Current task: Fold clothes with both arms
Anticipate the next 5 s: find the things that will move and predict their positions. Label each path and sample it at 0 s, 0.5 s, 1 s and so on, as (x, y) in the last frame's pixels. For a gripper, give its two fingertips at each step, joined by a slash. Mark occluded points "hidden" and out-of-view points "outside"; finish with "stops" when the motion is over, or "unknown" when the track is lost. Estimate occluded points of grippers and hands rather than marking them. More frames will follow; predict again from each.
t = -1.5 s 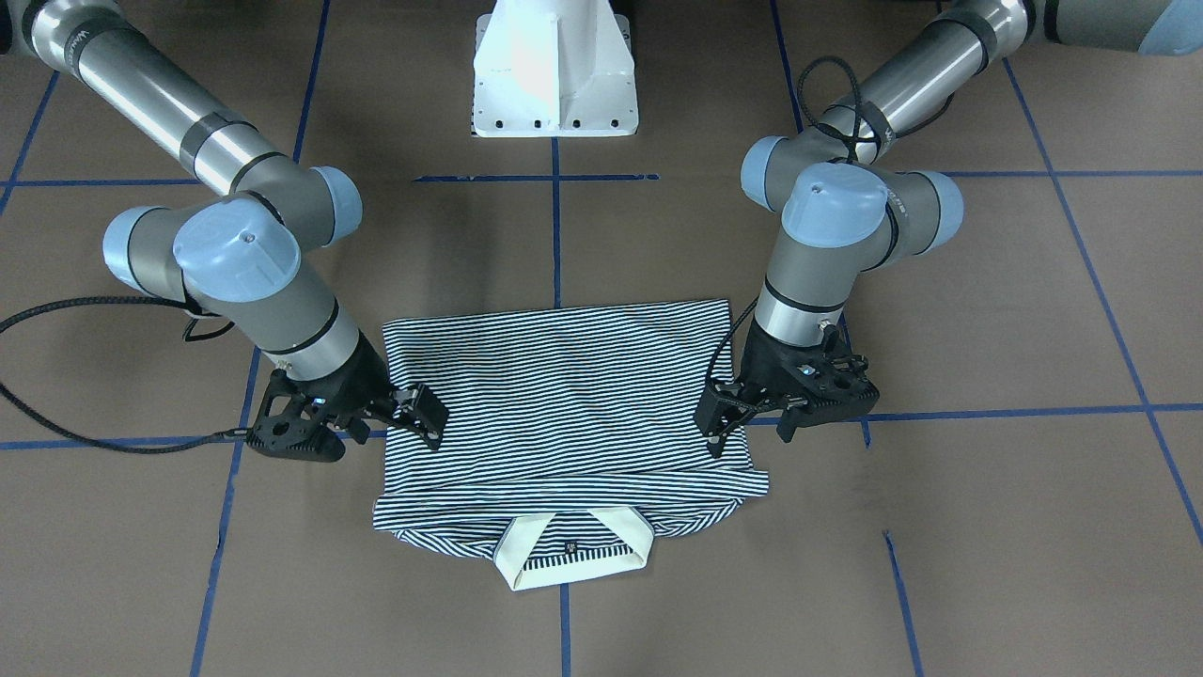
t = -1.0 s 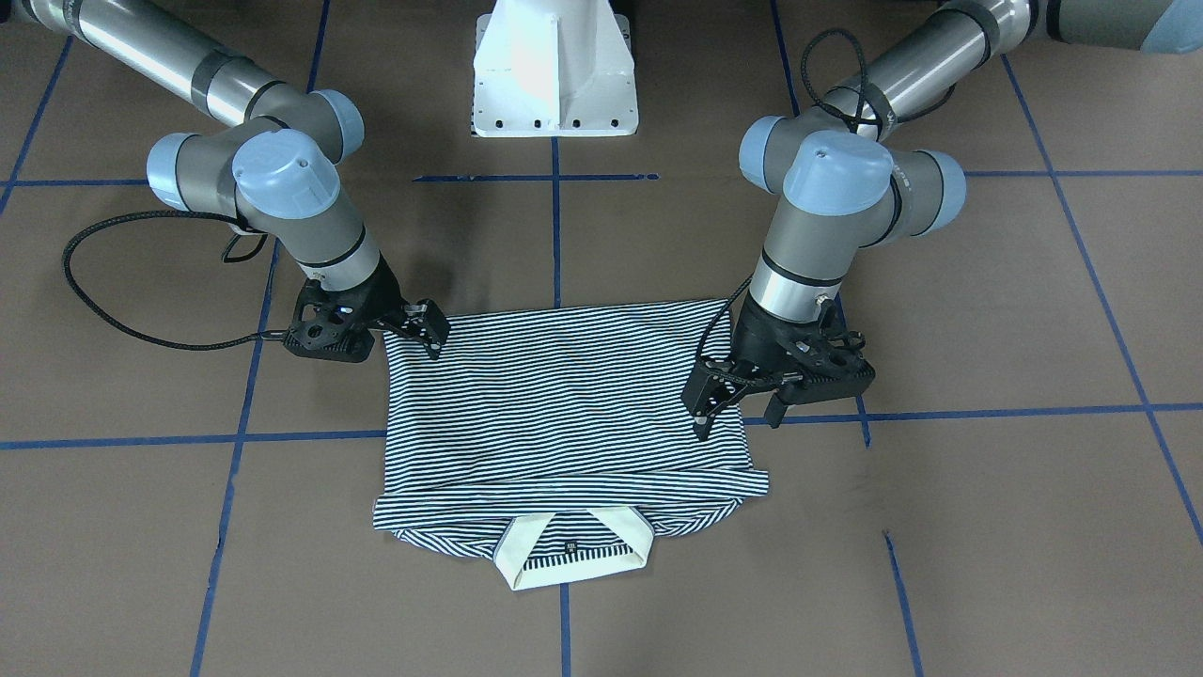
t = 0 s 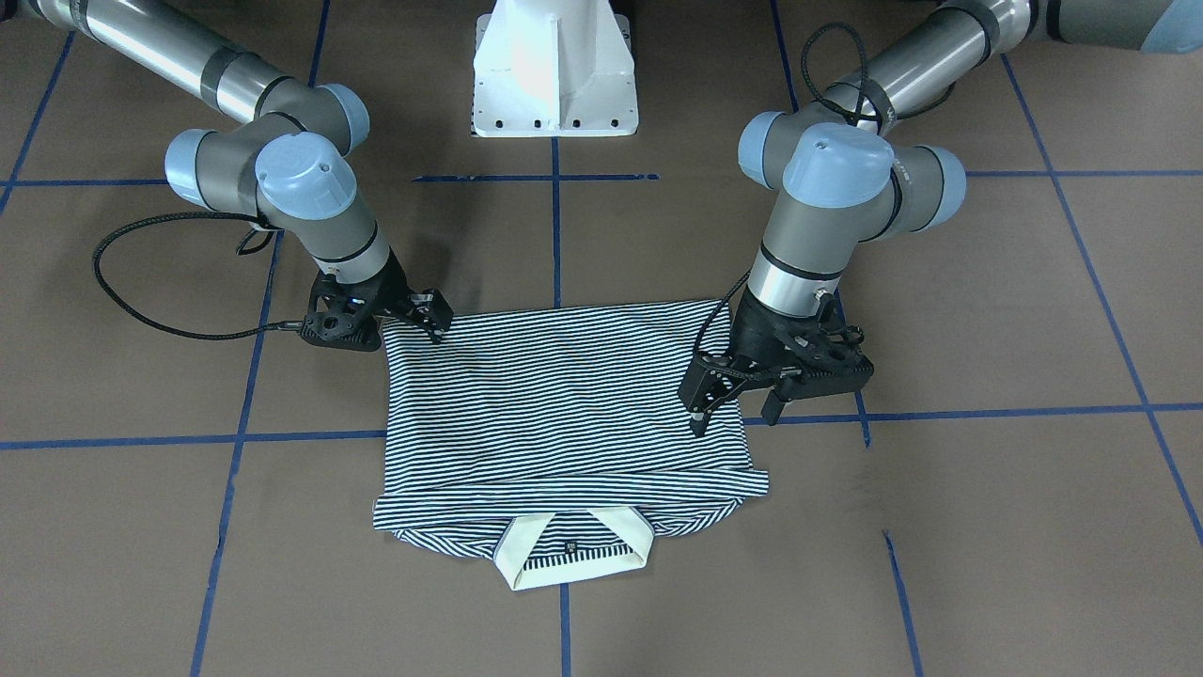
striped shirt with white collar: (564, 433) (562, 432) (561, 431) (513, 377) (466, 323) (449, 299) (432, 275) stops
robot's left gripper: (765, 426)/(697, 436) (766, 426)/(698, 435) (764, 425)/(696, 435) (757, 421)/(690, 431) (736, 404)/(670, 412) (705, 379)/(639, 386) (647, 289)/(587, 296) (612, 188)/(565, 209) (621, 196)/(579, 222) (623, 208)/(583, 235) (618, 217)/(583, 240)
robot's right gripper: (438, 340)/(377, 333) (427, 341)/(393, 337) (403, 339)/(401, 339) (382, 278)/(379, 278) (352, 175)/(349, 174) (335, 143)/(331, 142) (373, 158)/(325, 142) (402, 174)/(339, 165) (413, 174)/(347, 170) stops

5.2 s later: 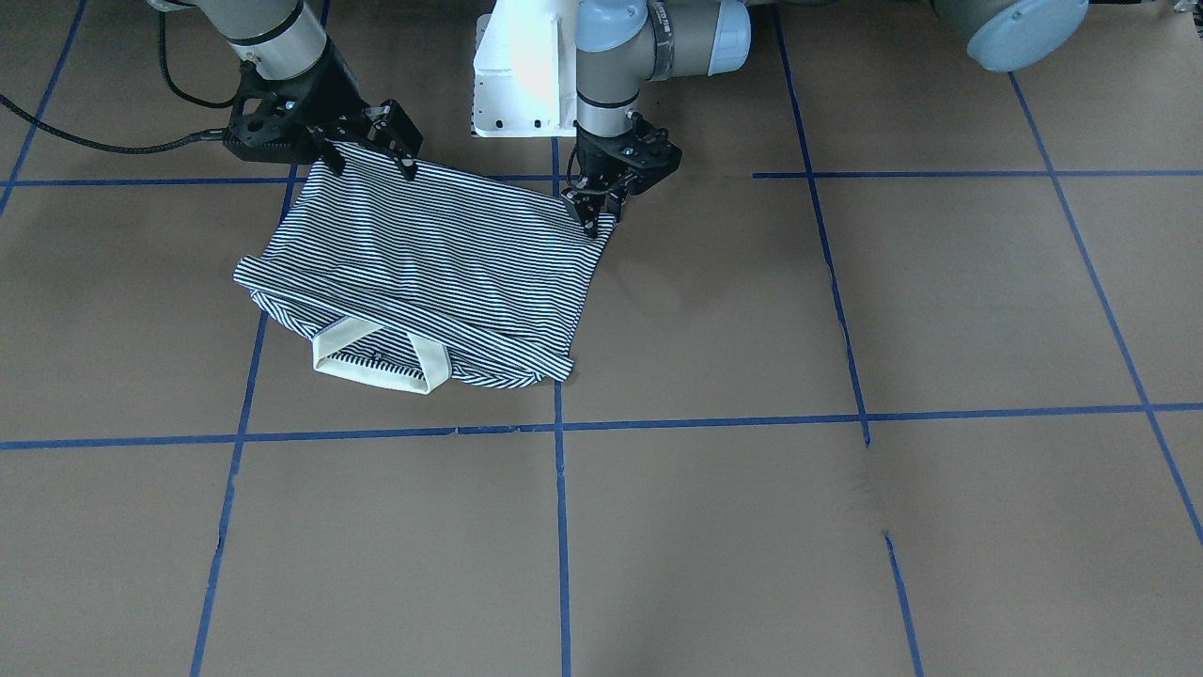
striped shirt with white collar: (429, 271) (444, 282) (460, 293) (488, 324) (529, 378) (549, 408) (558, 423) stops
robot's left gripper: (614, 223)/(589, 240) (602, 232)/(601, 232) (629, 271)/(628, 272) (669, 352)/(667, 353) (656, 491)/(655, 491) (668, 572)/(666, 573) (708, 583)/(651, 594) (723, 512)/(646, 515) (755, 379)/(681, 379) (761, 297)/(690, 292) (762, 288)/(692, 283)
robot's right gripper: (412, 176)/(346, 172) (410, 178)/(344, 174) (409, 179)/(343, 174) (408, 189)/(342, 183) (421, 195)/(355, 189) (423, 196)/(357, 191) (430, 213)/(363, 208) (435, 251)/(364, 250) (468, 284)/(397, 285) (509, 286)/(442, 288) (512, 281)/(448, 284)

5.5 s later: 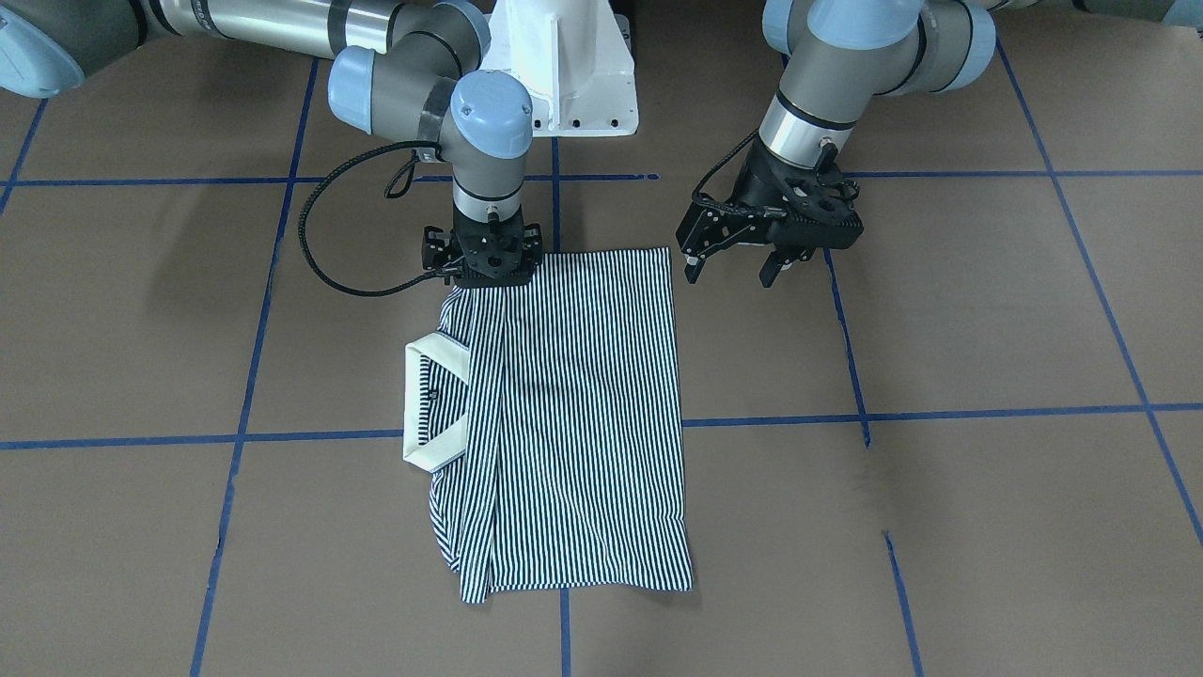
robot's right gripper: (513, 277)/(450, 280) (511, 278)/(449, 281) (501, 277)/(439, 277) (494, 277)/(432, 277) (458, 280)/(395, 278) (413, 280)/(346, 278) (475, 312)/(406, 317) (507, 336)/(441, 343) (491, 336)/(426, 343) (480, 336)/(416, 343) (464, 344)/(399, 350)

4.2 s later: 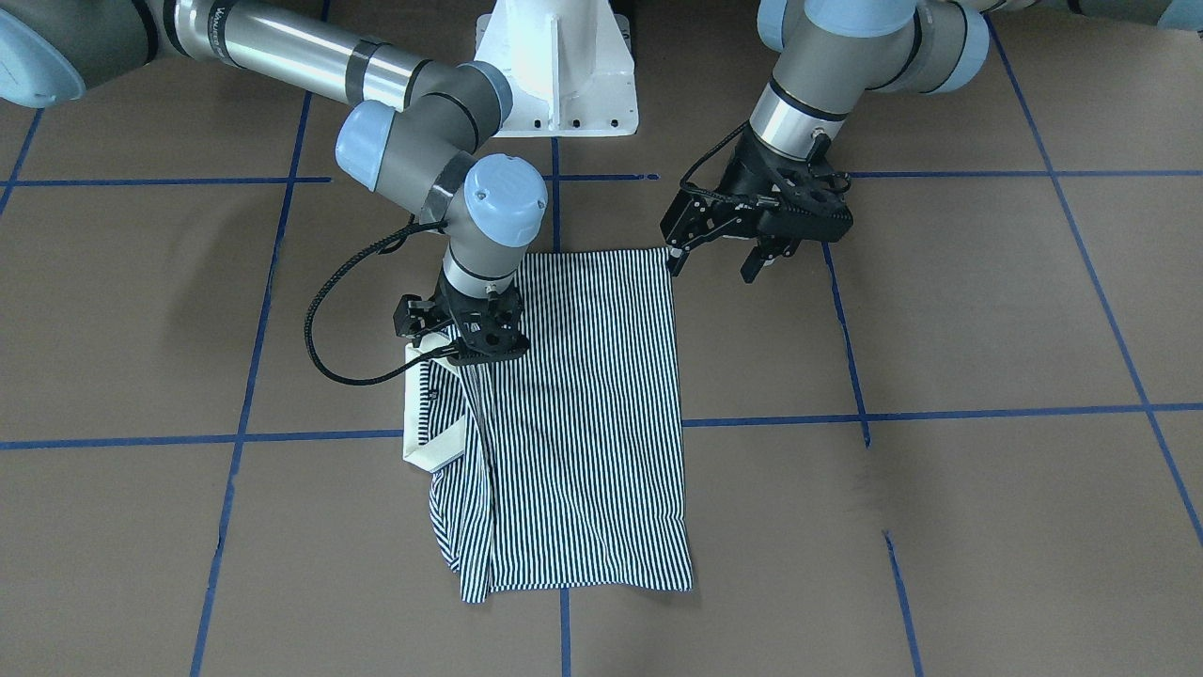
striped shirt with white collar: (556, 421) (547, 420) (537, 418) stops
robot's left gripper: (742, 282)/(673, 274) (742, 282)/(673, 275) (739, 281)/(670, 273) (737, 278)/(667, 269) (739, 278)/(669, 270) (751, 283)/(681, 275) (749, 274)/(677, 263) (746, 266)/(673, 254) (745, 259)/(672, 245) (741, 256)/(668, 241) (737, 253)/(664, 238)
robot's right gripper: (483, 335)/(419, 342) (476, 338)/(412, 345) (437, 353)/(371, 360) (387, 369)/(313, 380) (430, 386)/(354, 401) (478, 435)/(405, 453) (470, 441)/(401, 459) (467, 431)/(398, 448) (457, 423)/(388, 441) (439, 432)/(369, 450) (367, 471)/(288, 492)

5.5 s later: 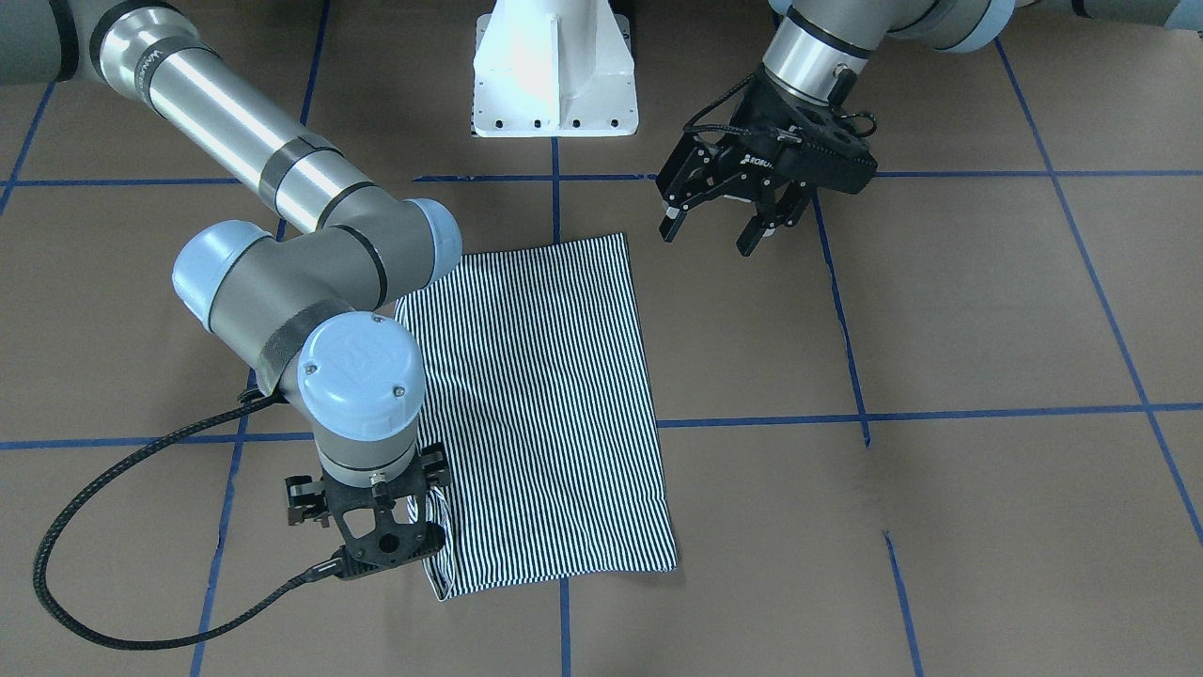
robot's left gripper: (738, 254)/(665, 239) (740, 255)/(667, 240) (739, 255)/(667, 240) (738, 254)/(665, 239) (737, 253)/(664, 239) (733, 250)/(661, 236) (713, 254)/(650, 256) (659, 229)/(606, 250) (636, 256)/(589, 285) (631, 245)/(586, 274) (632, 237)/(589, 267)
robot's right gripper: (413, 495)/(328, 517) (489, 503)/(410, 525) (475, 512)/(399, 533) (451, 510)/(376, 532) (410, 528)/(333, 551) (395, 535)/(314, 559) (410, 455)/(324, 473) (392, 340)/(312, 344) (400, 311)/(323, 312) stops

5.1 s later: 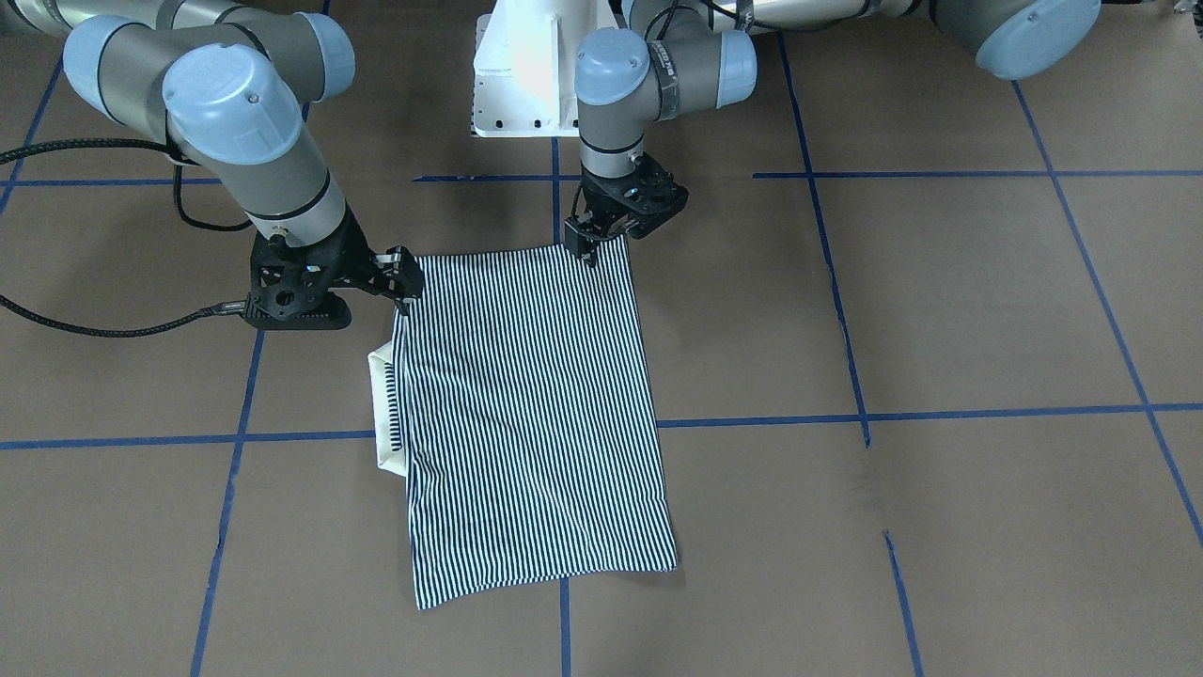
robot's left gripper: (632, 237)/(590, 266) (627, 231)/(590, 256) (620, 237)/(598, 253) (627, 234)/(606, 248) (642, 219)/(608, 241) (645, 233)/(610, 254) (644, 244)/(609, 265) (637, 247)/(610, 263) (630, 251)/(613, 261) (621, 253)/(620, 254) (618, 243)/(617, 243)

